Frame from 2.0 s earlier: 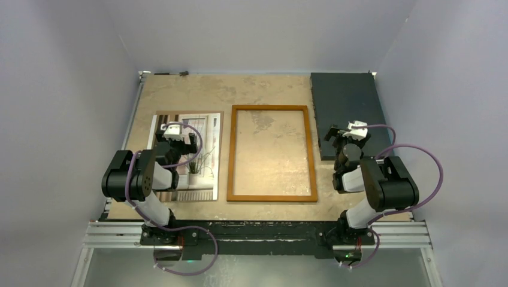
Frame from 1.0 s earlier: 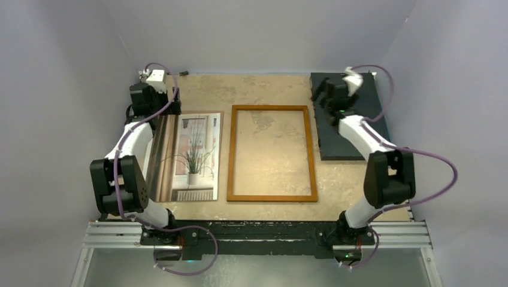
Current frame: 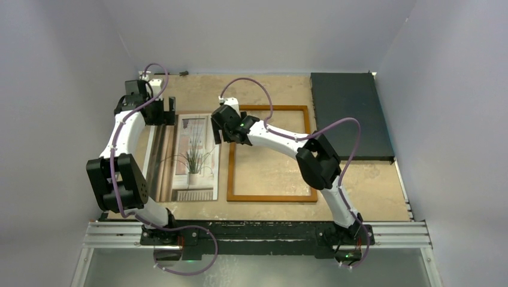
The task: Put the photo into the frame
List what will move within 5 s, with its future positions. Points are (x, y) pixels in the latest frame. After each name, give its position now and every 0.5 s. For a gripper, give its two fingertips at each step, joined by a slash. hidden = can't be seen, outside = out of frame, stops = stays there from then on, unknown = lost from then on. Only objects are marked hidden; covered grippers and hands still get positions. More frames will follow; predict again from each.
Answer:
wooden picture frame: (271, 153) (271, 153) (269, 150) (259, 142) (254, 113) (231, 121) (229, 123) (237, 126) (250, 128) (258, 128) (261, 130)
robot's left gripper: (153, 121)/(176, 122) (155, 125)/(177, 125) (156, 129)/(178, 128) (155, 127)/(176, 127) (167, 129)/(187, 128) (191, 130)/(208, 128) (214, 136)/(230, 136) (224, 137)/(242, 142) (222, 137)/(237, 141) (221, 138)/(236, 142) (218, 138)/(232, 142)
robot's right gripper: (221, 137)/(240, 133) (223, 151)/(239, 148) (228, 152)/(234, 151) (220, 140)/(224, 140) (225, 93)/(228, 94) (213, 95)/(215, 98) (224, 99)/(224, 102) (240, 100)/(239, 103) (265, 102)/(264, 110) (276, 103)/(278, 114) (285, 106)/(288, 118)

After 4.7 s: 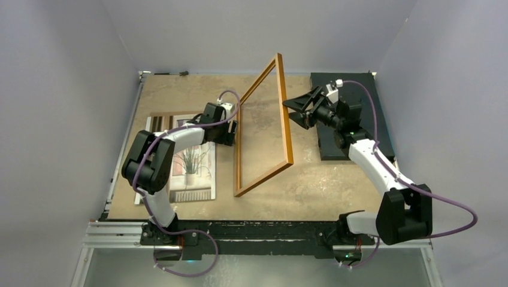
wooden picture frame: (261, 128) (260, 131) (260, 134) (263, 138) (269, 134) (270, 141) (265, 142) stops
robot's left gripper: (220, 138)/(234, 142) (216, 138)/(230, 142) (217, 140)/(227, 143) (218, 139)/(227, 142) (218, 139)/(226, 142) (217, 142)/(223, 144) (217, 143)/(222, 144) (216, 150)/(221, 152) (219, 155)/(223, 157) (190, 117)/(206, 123) (146, 124)/(168, 127)
robot's right gripper: (283, 104)/(286, 115) (288, 111)/(290, 123) (291, 117)/(290, 131) (294, 121)/(293, 137) (293, 116)/(298, 128) (296, 134)/(306, 144) (289, 139)/(301, 146) (285, 138)/(303, 145) (287, 138)/(307, 145) (268, 135)/(289, 139) (245, 155)/(267, 153)

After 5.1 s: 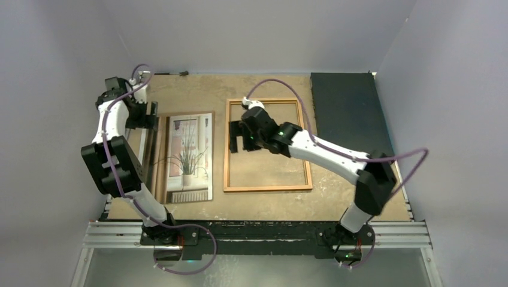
photo of potted plant: (175, 158) (175, 158) (175, 158) (175, 158) (172, 161) (169, 161) stops
clear plastic sheet: hidden hidden hidden hidden hidden hidden hidden (168, 158) (168, 158) (174, 156) (197, 147)
robot's left gripper: (137, 127)/(156, 129) (130, 140)/(133, 140) (128, 145)/(129, 145) (137, 154)/(138, 154) stops
robot's right gripper: (231, 146)/(253, 142) (196, 132)/(216, 126) (200, 142)/(219, 137) (196, 143)/(214, 140) (195, 145)/(212, 145) (190, 141)/(206, 141) (186, 143)/(195, 147) (193, 143)/(199, 147) (195, 140)/(197, 142) (204, 141)/(204, 142) (217, 125)/(217, 125)

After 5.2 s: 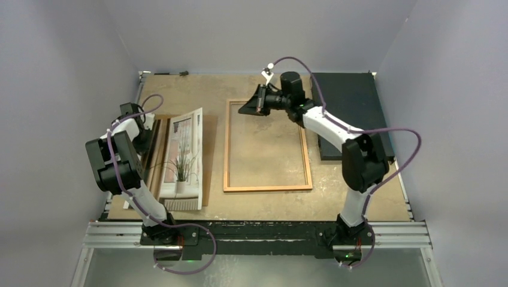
wooden picture frame: (266, 144) (266, 144) (266, 144) (266, 144) (266, 144) (266, 144) (265, 144) (263, 145) (259, 146) (256, 148) (255, 148)
clear plastic sheet: (214, 140) (236, 141) (244, 140) (250, 141) (257, 141) (259, 141) (260, 142) (259, 142) (254, 143) (250, 143) (249, 143)
robot's left gripper: (141, 153)/(142, 154) (134, 135)/(141, 136) (142, 131)/(162, 135) (143, 130)/(164, 134) (152, 128)/(171, 134) (155, 127)/(174, 133) (159, 126)/(177, 132) (193, 125)/(209, 134) (205, 140)/(213, 144) (209, 141)/(213, 143) (212, 143)/(213, 144)
robot's right gripper: (238, 112)/(238, 112) (261, 118)/(261, 118) (269, 116)/(269, 116) (275, 124)/(275, 124) (283, 122)/(283, 122) (293, 126)/(293, 126) (293, 122)/(293, 122) (290, 125)/(290, 125) (284, 129)/(284, 129) (275, 123)/(275, 123) (272, 120)/(272, 120)

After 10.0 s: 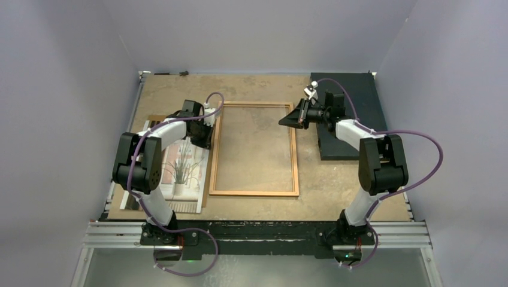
robot's right gripper: (280, 122)/(280, 122) (279, 121)/(279, 121) (278, 124)/(278, 124) (277, 124)/(277, 124) (275, 124)/(275, 124) (269, 125)/(269, 125) (272, 121)/(272, 121) (273, 128)/(273, 128) (271, 123)/(271, 123) (271, 123)/(271, 123) (275, 129)/(275, 129)

